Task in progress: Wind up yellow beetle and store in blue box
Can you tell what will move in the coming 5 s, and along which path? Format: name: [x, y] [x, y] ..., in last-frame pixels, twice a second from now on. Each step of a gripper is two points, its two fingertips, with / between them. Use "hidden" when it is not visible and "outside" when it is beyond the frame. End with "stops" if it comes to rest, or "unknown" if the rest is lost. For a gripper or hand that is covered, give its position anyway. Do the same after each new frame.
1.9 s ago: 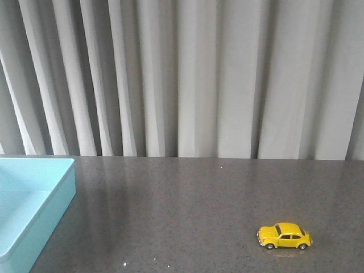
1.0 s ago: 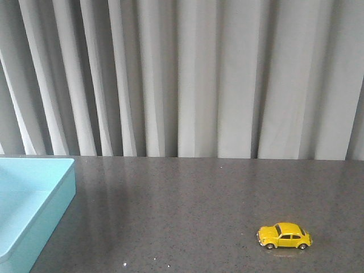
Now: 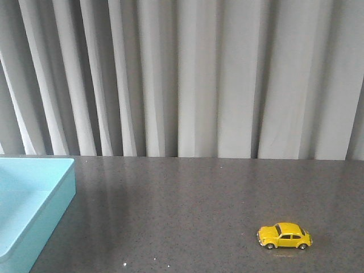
yellow toy beetle car: [285, 236] [285, 236] [285, 236] [285, 236] [285, 236] [285, 236] [285, 236] [285, 236] [283, 235] [298, 237] [354, 239]
right gripper: outside outside outside outside [347, 266]/[363, 270] [311, 235]/[348, 233] [287, 226]/[325, 225] [275, 231]/[309, 232] [274, 234]/[306, 235] [288, 237]/[319, 235] [348, 241]/[363, 240]

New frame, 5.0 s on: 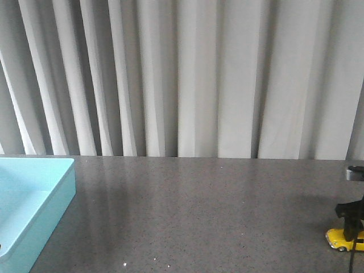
yellow toy beetle car: [354, 239] [356, 239] [327, 238] [276, 236] [238, 236] [231, 235] [231, 235] [231, 235] [231, 235] [231, 235] [222, 215]
left gripper: outside outside outside outside outside outside [25, 252]/[32, 230] [126, 238]/[140, 222] [194, 242]/[209, 234] [223, 247]/[236, 240] [219, 230]/[230, 221]
right gripper: [348, 241]/[363, 240] outside [355, 194]/[363, 194] outside outside outside outside outside outside outside outside

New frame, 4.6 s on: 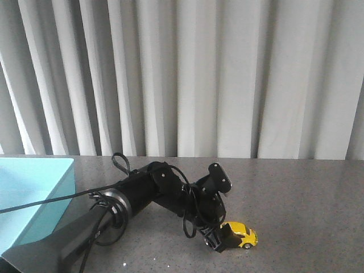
yellow toy beetle car: [231, 235] [220, 211] [209, 186] [98, 145] [23, 171] [3, 201] [4, 213] [5, 225] stops
left gripper: [226, 248]/[239, 241] [217, 226]/[228, 217] [208, 205]/[217, 193] [106, 155]/[114, 143] [28, 179]/[37, 164] [4, 200]/[16, 186] [6, 196]/[19, 187] [8, 192]/[23, 187] outside outside outside

